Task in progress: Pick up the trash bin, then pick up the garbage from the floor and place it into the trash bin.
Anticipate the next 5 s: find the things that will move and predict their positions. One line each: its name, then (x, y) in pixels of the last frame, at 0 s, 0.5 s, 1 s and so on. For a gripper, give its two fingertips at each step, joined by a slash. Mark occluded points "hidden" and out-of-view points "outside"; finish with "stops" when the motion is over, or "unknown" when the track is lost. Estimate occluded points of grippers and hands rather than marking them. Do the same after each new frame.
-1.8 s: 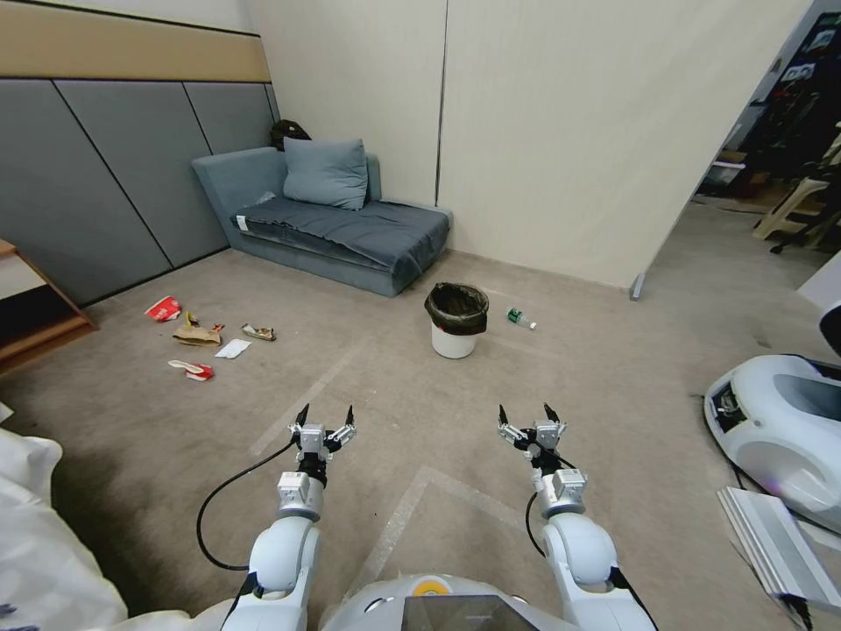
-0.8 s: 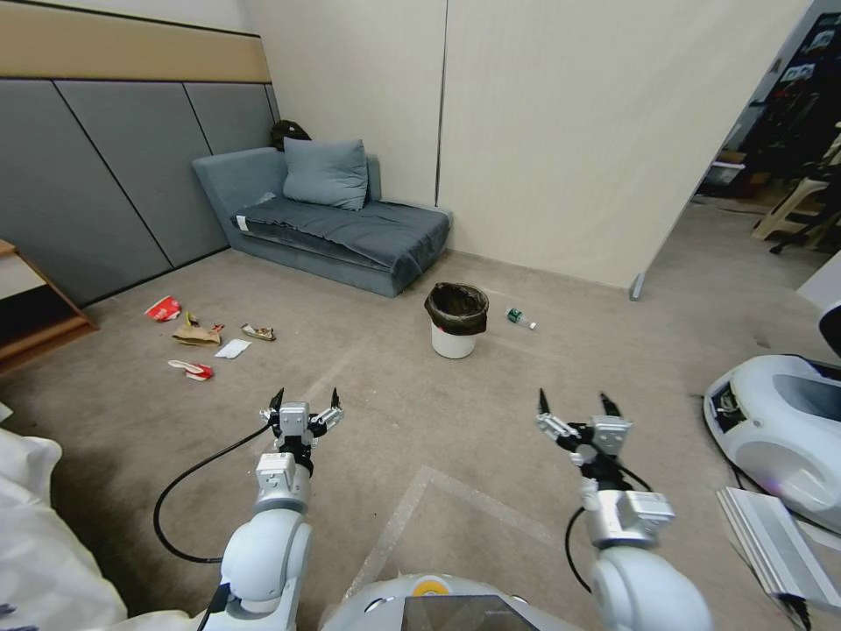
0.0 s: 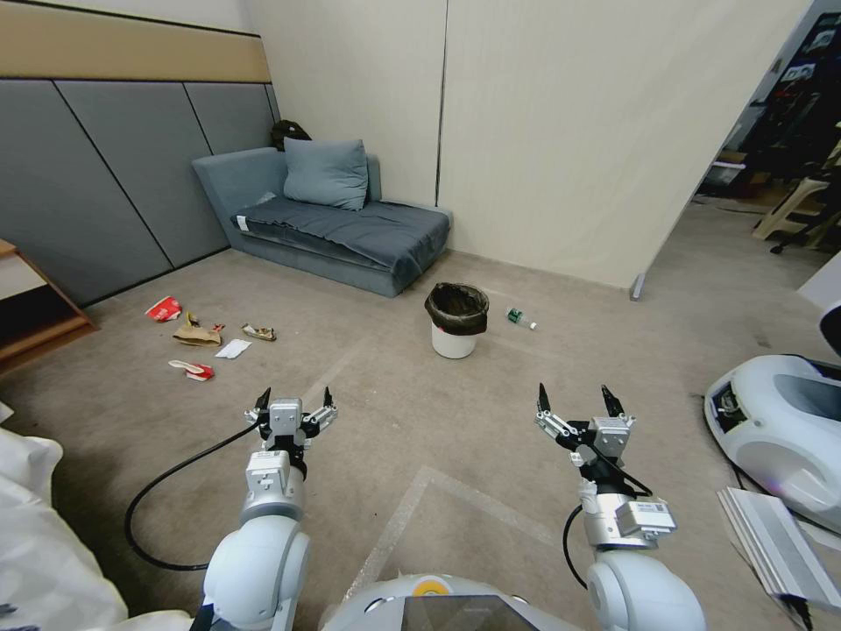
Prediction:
white trash bin with black liner: (456, 319) (456, 319) (460, 334) (465, 350) (469, 368) (474, 389) (480, 414) (487, 443) (494, 463) (496, 467) (497, 469)
clear plastic bottle with green label: (520, 318) (520, 318) (527, 330) (534, 344) (542, 359) (550, 376) (558, 395) (568, 417) (576, 430) hidden hidden
robot's left gripper: (271, 391)/(327, 389) (275, 393)/(331, 392) (278, 394)/(333, 394) (279, 395)/(334, 395) (282, 395)/(336, 396) (288, 395)/(342, 396) (290, 396)/(344, 397) (290, 396)/(344, 398) (293, 398)/(346, 400) (321, 393)/(372, 399) (374, 408)/(418, 415)

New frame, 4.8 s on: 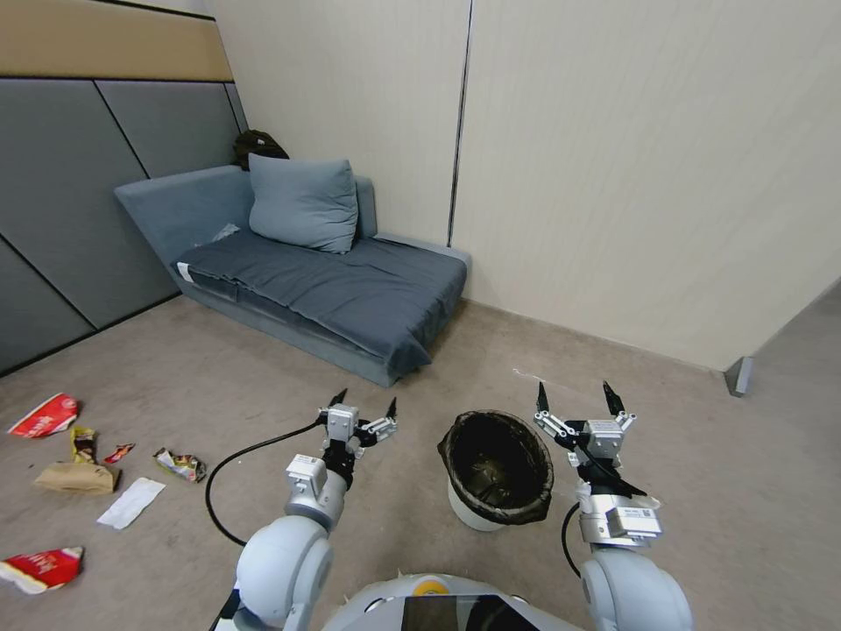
robot's left gripper: (352, 394)/(399, 402) (400, 428)/(440, 435) (422, 436)/(460, 441) (428, 432)/(465, 433) (432, 428)/(470, 429) (435, 432)/(473, 434) (430, 429)/(467, 431) (435, 432)/(472, 434) (444, 440)/(481, 443) (443, 446)/(466, 447) (450, 450)/(454, 450)

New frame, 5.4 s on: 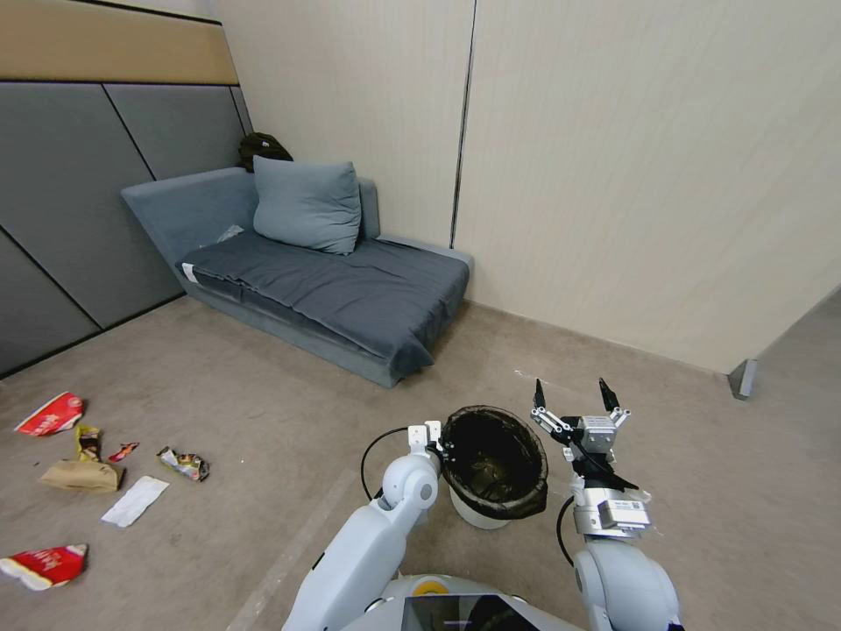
white trash bin with black liner: (494, 465) (488, 461) (475, 454) (463, 447) (449, 440) (439, 436) (437, 436) stops
robot's left gripper: (449, 452)/(449, 452) (440, 445)/(440, 445) (427, 423)/(428, 423) (415, 419)/(415, 419) (392, 412)/(393, 412) (385, 413)/(386, 413) stops
robot's right gripper: (597, 380)/(537, 382) (599, 378)/(538, 379) (600, 378)/(539, 378) (609, 378)/(546, 377) (615, 378)/(550, 376) (623, 379)/(557, 377) (623, 380)/(558, 377) (621, 380)/(557, 377) (619, 379)/(554, 377) (621, 376)/(556, 375) (637, 378)/(573, 372)

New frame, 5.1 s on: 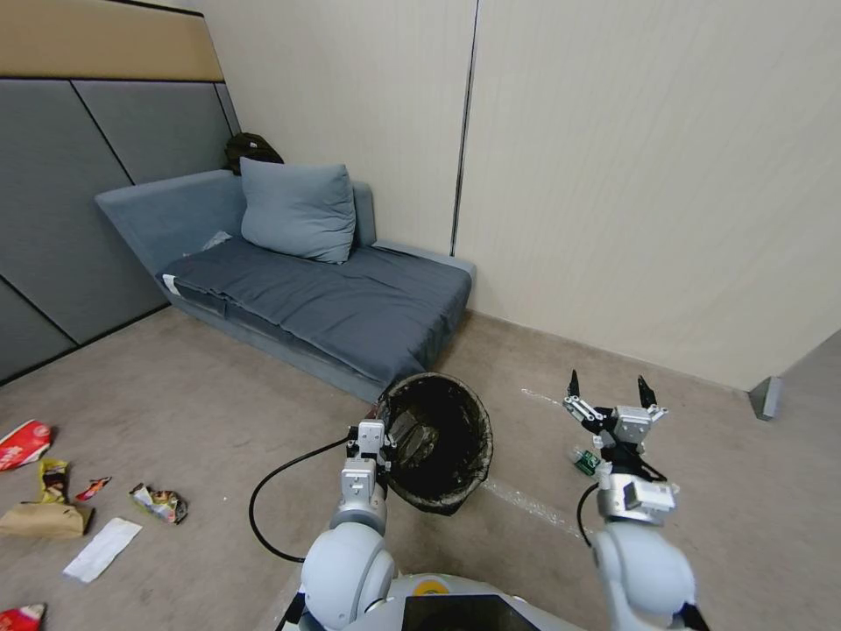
robot's right gripper: (636, 377)/(574, 373) (653, 368)/(595, 368) (640, 391)/(593, 397) (640, 407)/(599, 419) (639, 413)/(600, 427) (619, 435)/(590, 455) (604, 454)/(579, 474) (603, 456)/(577, 474) (606, 457)/(580, 473) (597, 464)/(575, 476) (589, 467)/(581, 472)

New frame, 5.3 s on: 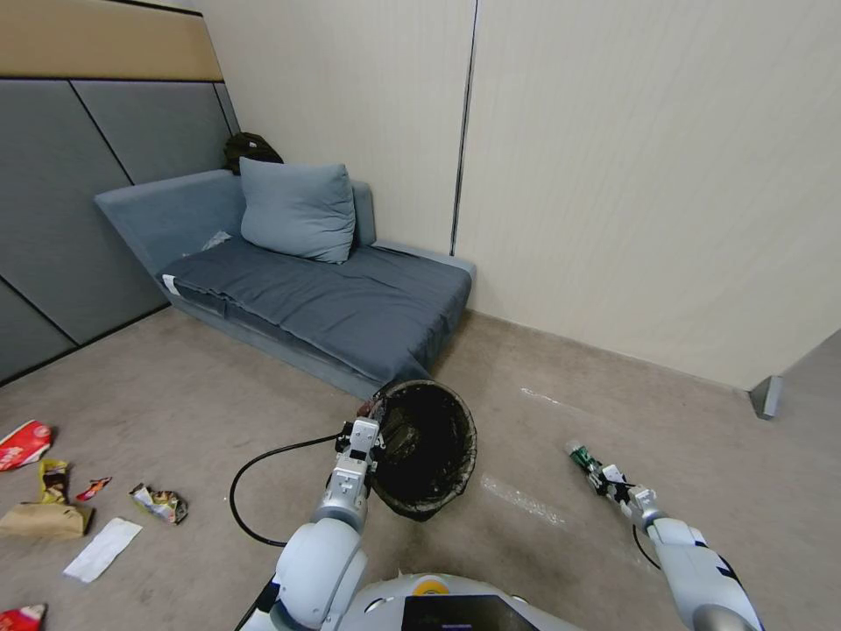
clear plastic bottle with green label: (589, 465) (571, 427) (540, 399) (502, 397) (477, 406) (453, 415) (437, 431) (435, 451) stops
robot's right gripper: (589, 460)/(581, 463) (571, 417)/(562, 420) (541, 382)/(531, 387) (470, 399)/(460, 408) (443, 412)/(433, 421) (437, 414)/(428, 423) (440, 413)/(419, 431) (455, 404)/(419, 436) (481, 366)/(432, 397) (570, 380)/(512, 384) (581, 398)/(524, 396)

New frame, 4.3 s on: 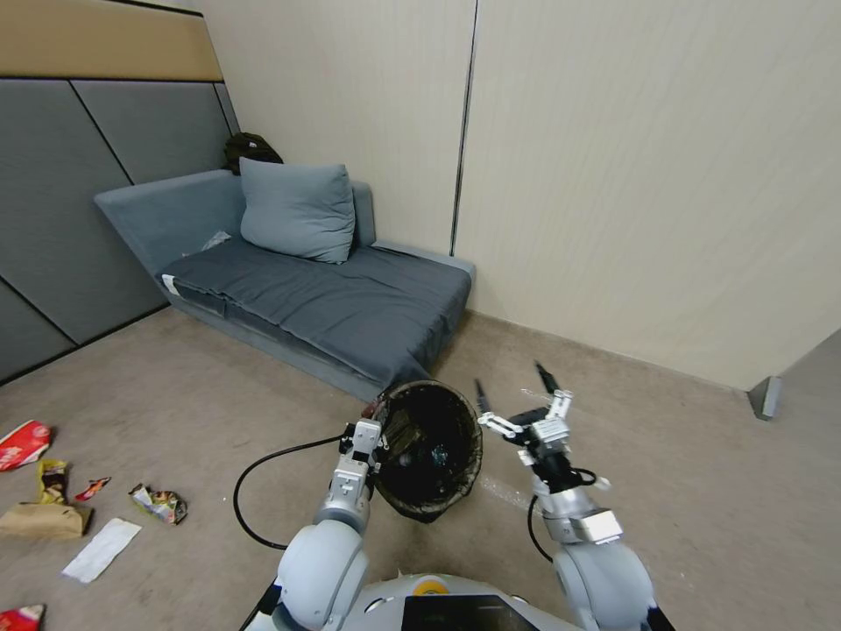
robot's right gripper: (534, 364)/(477, 381) (582, 394)/(524, 393) (582, 397)/(524, 396) (587, 392)/(530, 390) stops

